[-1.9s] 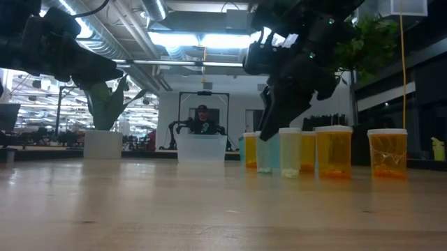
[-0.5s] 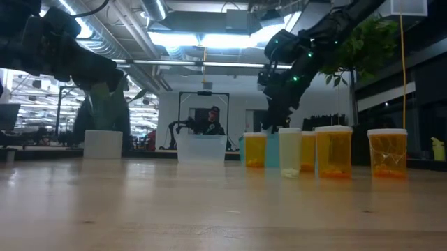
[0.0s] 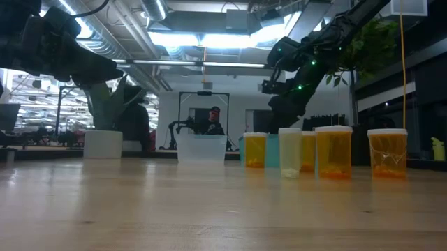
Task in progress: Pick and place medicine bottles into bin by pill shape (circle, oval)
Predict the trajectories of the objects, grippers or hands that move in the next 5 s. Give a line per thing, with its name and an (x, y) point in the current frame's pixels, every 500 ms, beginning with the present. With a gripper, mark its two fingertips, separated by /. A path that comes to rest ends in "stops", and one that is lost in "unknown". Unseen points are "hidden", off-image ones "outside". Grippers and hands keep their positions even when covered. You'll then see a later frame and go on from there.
robot's right gripper: (271, 138)/(274, 137) (269, 135)/(273, 133) (263, 94)/(268, 96) (274, 85)/(276, 89) (268, 96)/(280, 99) (268, 124)/(284, 127) (270, 139)/(287, 141) (271, 154)/(284, 155) (269, 154)/(282, 155) (272, 159)/(284, 160) (273, 159)/(281, 159)

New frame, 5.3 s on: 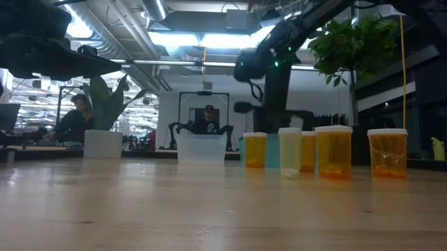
pale green translucent pill bottle: hidden (237, 82) (190, 60) hidden hidden hidden hidden hidden hidden hidden (155, 170)
robot's right gripper: (263, 143)/(271, 144) (230, 85)/(238, 87) (178, 49)/(188, 54) (133, 44)/(148, 51) (126, 63)/(143, 65) (139, 65)/(155, 68) (162, 135)/(179, 136) (181, 154)/(198, 155) (158, 156)/(184, 156) (142, 112)/(171, 112) outside

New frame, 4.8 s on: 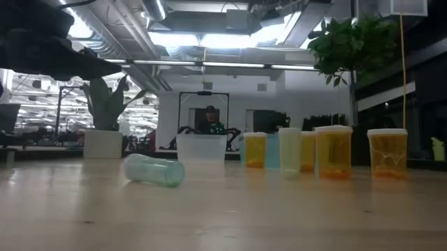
robot's right gripper: outside outside outside outside outside outside outside outside (174, 22)/(187, 41) (154, 32)/(180, 58) (125, 105)/(157, 119)

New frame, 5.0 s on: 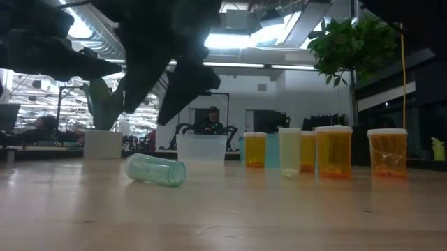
pale green translucent pill bottle: (156, 170) (156, 170) (162, 168) (169, 166) (188, 151) (216, 127) (244, 102) (266, 126) (279, 150) (275, 151) (271, 152)
robot's right gripper: (125, 105)/(157, 119) (116, 153)/(153, 157) (133, 172)/(165, 169) (144, 171)/(160, 170) (147, 80)/(160, 78) (170, 6)/(188, 9) (219, 63)/(238, 69) (235, 84)/(253, 87) (254, 116)/(269, 118) (251, 123)/(266, 124) (248, 123)/(264, 124)

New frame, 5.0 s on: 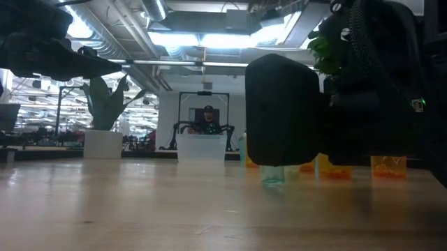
robot's right gripper: (248, 123)/(264, 124) (248, 118)/(265, 120) (248, 117)/(264, 120) (246, 117)/(266, 119) (245, 116)/(265, 118) (233, 103)/(269, 107) (248, 44)/(278, 60) (228, 29)/(262, 60) (241, 77)/(280, 100) (246, 118)/(288, 132) (238, 128)/(277, 140)

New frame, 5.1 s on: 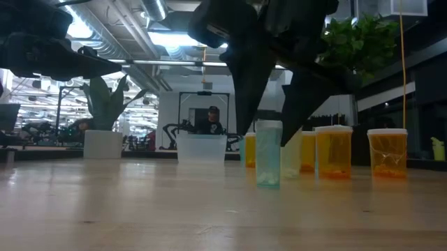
pale green translucent pill bottle: (268, 154) (267, 153) (249, 115) (247, 60) (251, 49) (259, 67) (288, 66) (323, 76) (296, 120) (270, 143) (265, 149)
robot's right gripper: (238, 128)/(275, 140) (249, 132)/(274, 140) (248, 122)/(268, 130) (233, 15)/(245, 27) (245, 42)/(253, 47) (256, 60)/(264, 61) (261, 46)/(268, 48) (318, 72)/(328, 73) (285, 114)/(295, 115) (262, 134)/(271, 136) (264, 143)/(273, 144)

